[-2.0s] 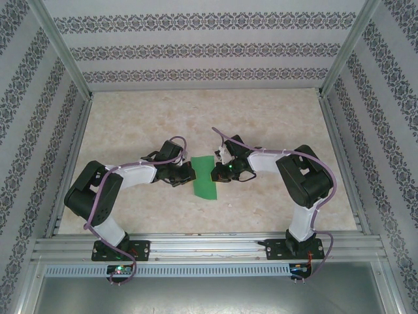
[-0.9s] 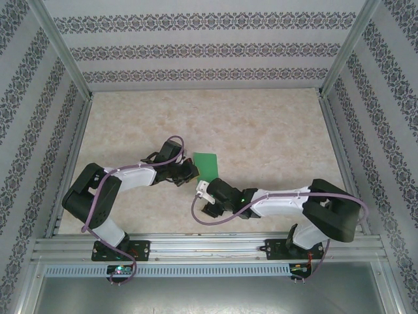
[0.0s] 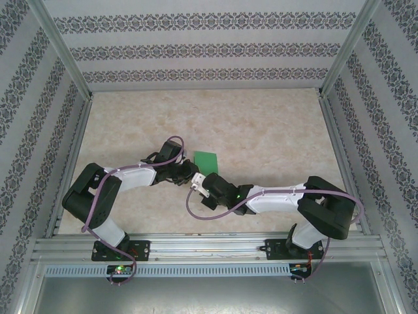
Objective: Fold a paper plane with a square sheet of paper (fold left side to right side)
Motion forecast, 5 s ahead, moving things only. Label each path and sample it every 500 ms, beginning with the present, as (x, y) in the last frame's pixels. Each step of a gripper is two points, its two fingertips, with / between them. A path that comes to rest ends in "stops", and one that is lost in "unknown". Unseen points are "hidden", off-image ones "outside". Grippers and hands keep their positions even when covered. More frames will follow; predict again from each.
robot's left gripper: (198, 176)/(200, 175) (191, 168)/(194, 167) (204, 168)/(204, 168) (206, 172)/(206, 172) (206, 172)/(206, 172) (206, 172)/(206, 172) (206, 172)/(206, 172) (206, 172)/(206, 172) (206, 172)/(207, 172) (202, 159)/(204, 159) (202, 181)/(202, 181)
robot's right gripper: (203, 190)/(203, 190) (208, 192)/(208, 192) (208, 194)/(208, 194) (212, 192)/(212, 192) (215, 188)/(215, 188) stops

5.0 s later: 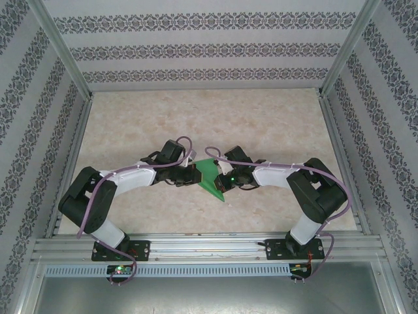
robot's right gripper: (216, 186)/(216, 186) (216, 186)/(216, 186) (216, 186)/(216, 186) (216, 186)/(216, 186) (214, 185)/(219, 183) (217, 187)/(217, 187) (215, 197)/(216, 197) (216, 198)/(216, 198) (217, 200)/(218, 200) (225, 205)/(225, 205) (218, 197)/(218, 197)

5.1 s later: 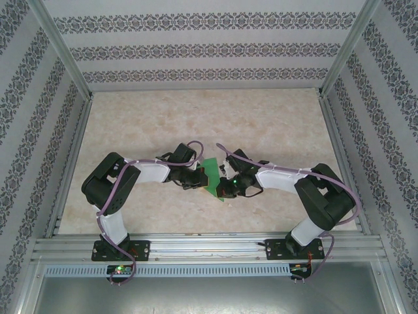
robot's left gripper: (208, 185)/(208, 185) (207, 186)/(207, 186) (214, 189)/(214, 189) (214, 193)/(214, 193) (212, 191)/(212, 191) (201, 182)/(201, 182) (188, 176)/(188, 176) (181, 168)/(184, 167) (181, 175)/(186, 172) (183, 176)/(188, 172) (188, 172)/(193, 169)
robot's right gripper: (218, 196)/(218, 196) (220, 197)/(220, 197) (219, 197)/(219, 197) (220, 197)/(220, 197) (220, 197)/(220, 197) (219, 194)/(219, 194) (219, 194)/(219, 194) (217, 187)/(223, 187) (214, 177)/(223, 175) (216, 176)/(216, 176) (218, 174)/(218, 174)

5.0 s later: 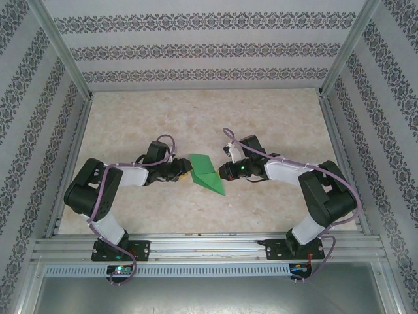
robot's left gripper: (188, 172)/(193, 169) (184, 164)/(190, 160) (195, 169)/(199, 166) (196, 166)/(200, 164) (197, 165)/(200, 163) (197, 164)/(201, 162) (198, 164)/(201, 162) (198, 163)/(202, 161) (198, 163)/(202, 161) stops
robot's right gripper: (218, 174)/(218, 174) (219, 174)/(219, 174) (219, 174)/(219, 174) (221, 171)/(230, 168) (222, 182)/(240, 171) (218, 191)/(235, 176) (210, 199)/(222, 182) (208, 195)/(217, 181) (208, 188)/(216, 177) (211, 185)/(213, 181) (213, 182)/(213, 182)

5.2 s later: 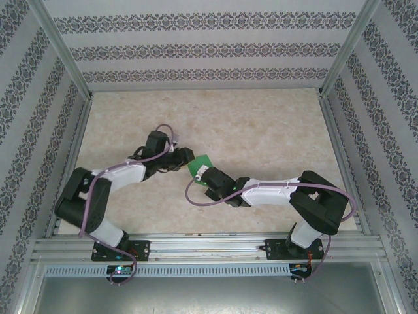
robot's left gripper: (190, 161)/(195, 158) (171, 162)/(177, 159) (180, 174)/(185, 170) (197, 177)/(202, 173) (203, 173)/(209, 170) stops
robot's right gripper: (213, 183)/(213, 183) (213, 184)/(213, 184) (217, 186)/(217, 186) (219, 186)/(219, 186) (219, 185)/(219, 185) (219, 186)/(219, 186) (218, 186)/(219, 186) (216, 176)/(221, 176) (215, 176)/(217, 176) stops

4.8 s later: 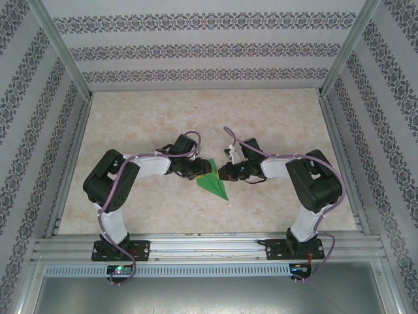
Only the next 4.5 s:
robot's left gripper: (203, 175)/(210, 172) (203, 175)/(211, 172) (203, 175)/(211, 172) (203, 175)/(211, 172) (205, 171)/(213, 168) (211, 171)/(213, 171) (211, 175)/(211, 175) stops
robot's right gripper: (217, 177)/(217, 177) (218, 177)/(218, 177) (219, 177)/(219, 177) (219, 178)/(219, 178) (219, 178)/(219, 178) (219, 178)/(219, 178) (219, 178)/(219, 178) (219, 178)/(219, 178) (218, 169)/(221, 169) (217, 187)/(218, 187)

